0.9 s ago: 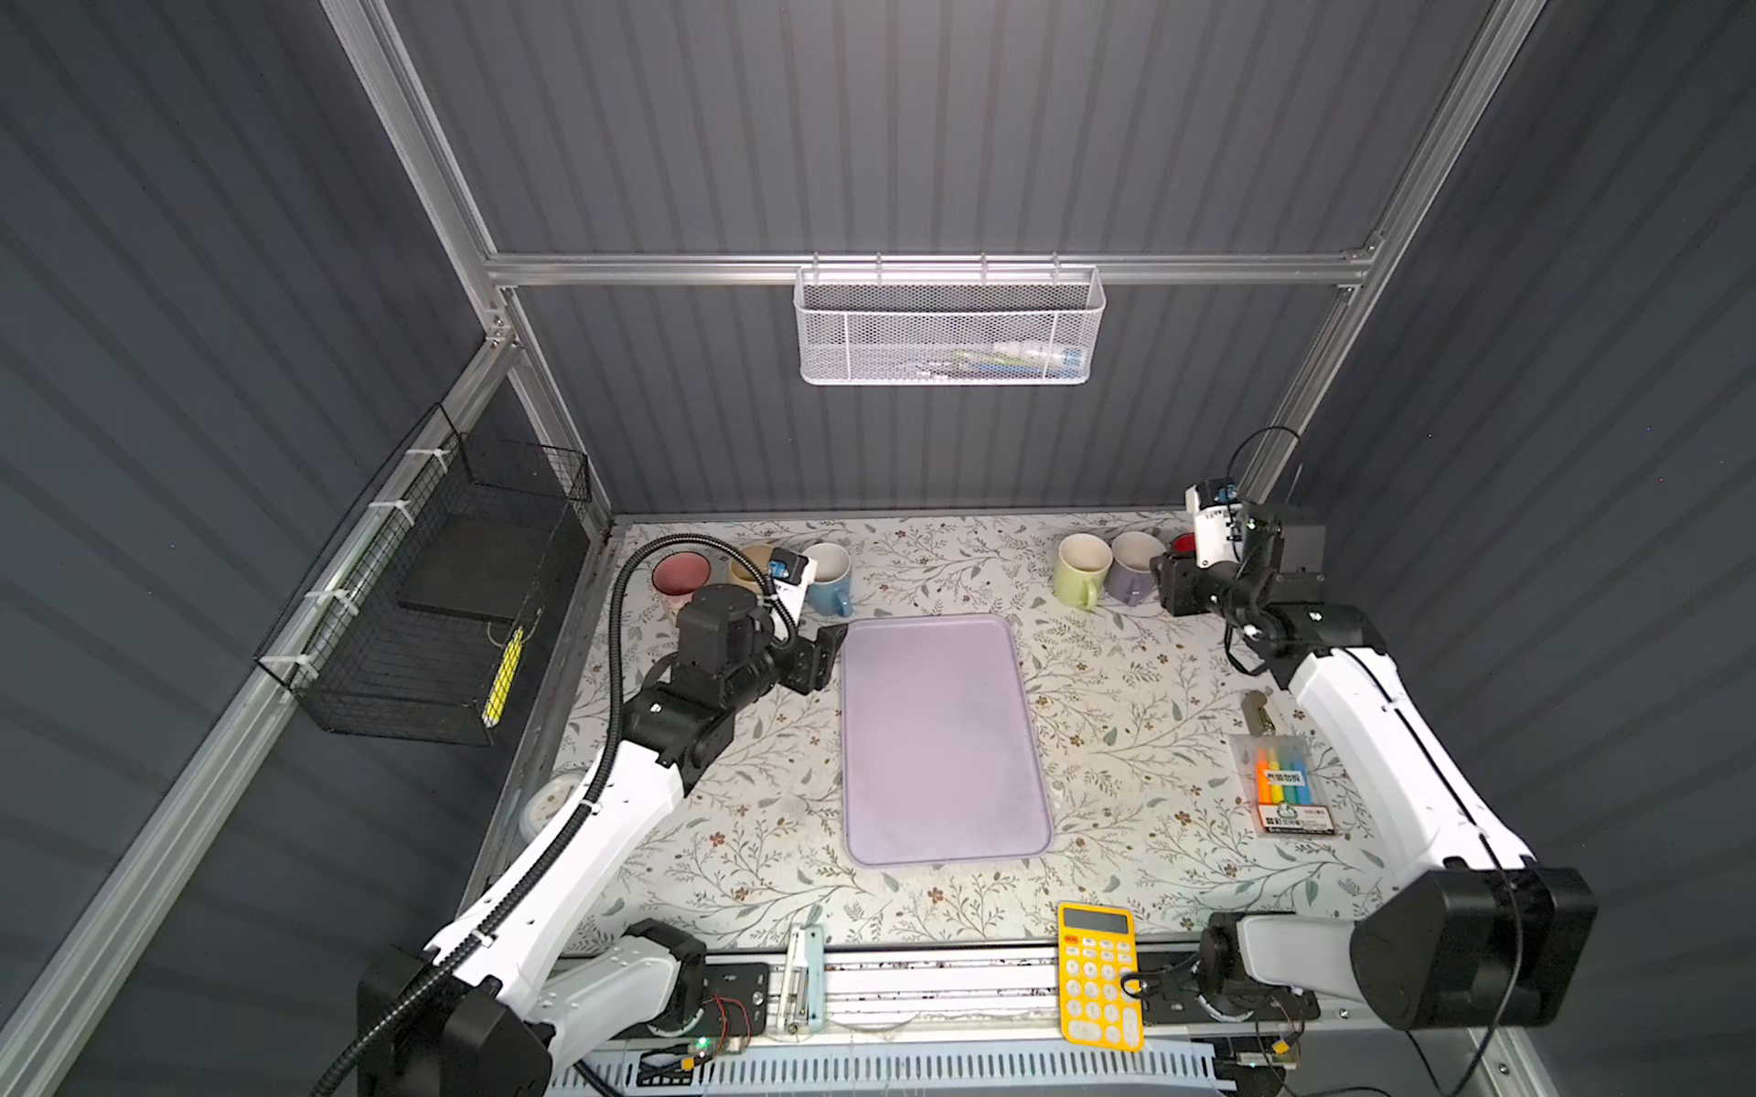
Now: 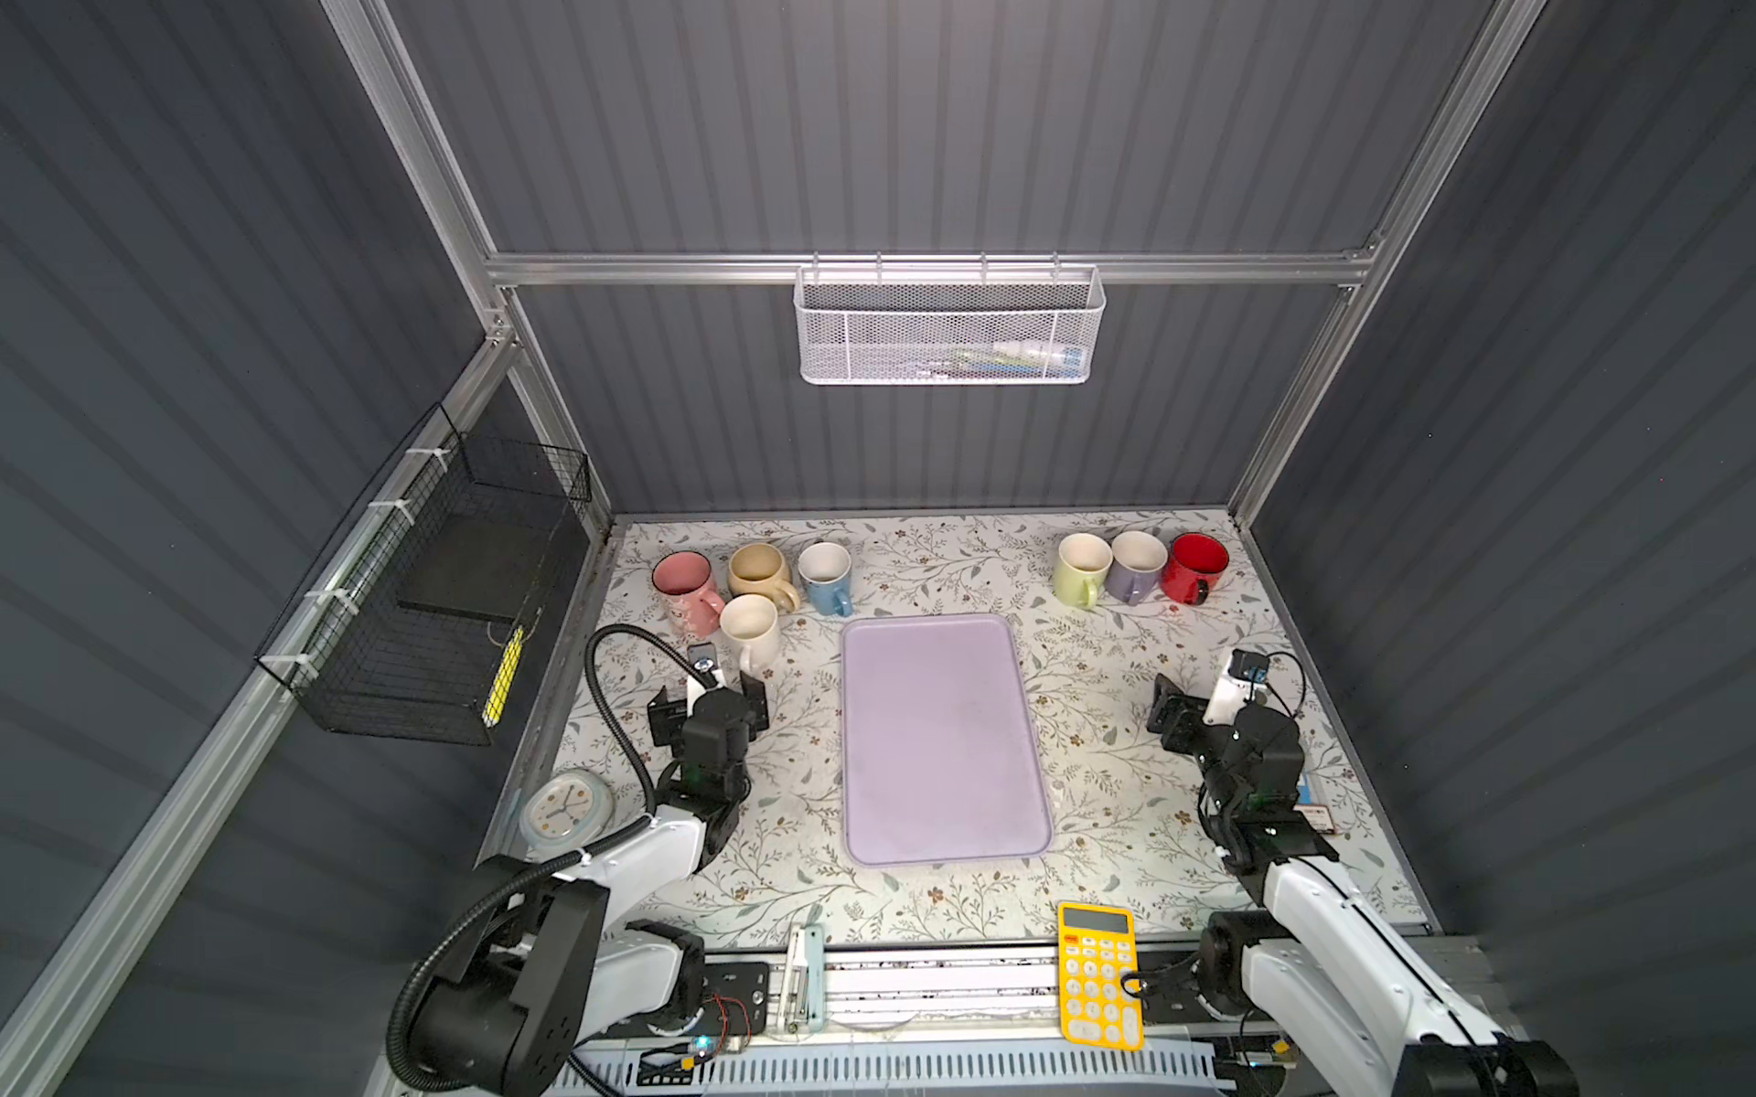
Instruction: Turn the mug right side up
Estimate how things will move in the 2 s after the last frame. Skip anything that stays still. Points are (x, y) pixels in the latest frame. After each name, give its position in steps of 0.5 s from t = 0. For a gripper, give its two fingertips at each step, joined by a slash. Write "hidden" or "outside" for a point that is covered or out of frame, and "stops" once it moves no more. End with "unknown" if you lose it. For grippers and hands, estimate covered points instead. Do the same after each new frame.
robot's left gripper: (666, 689)/(738, 676) (648, 689)/(716, 671) (673, 672)/(738, 663) (692, 664)/(755, 663) (692, 665)/(755, 663)
robot's right gripper: (1161, 677)/(1220, 689) (1161, 669)/(1223, 683) (1158, 659)/(1219, 669) (1150, 644)/(1215, 653) (1148, 644)/(1215, 654)

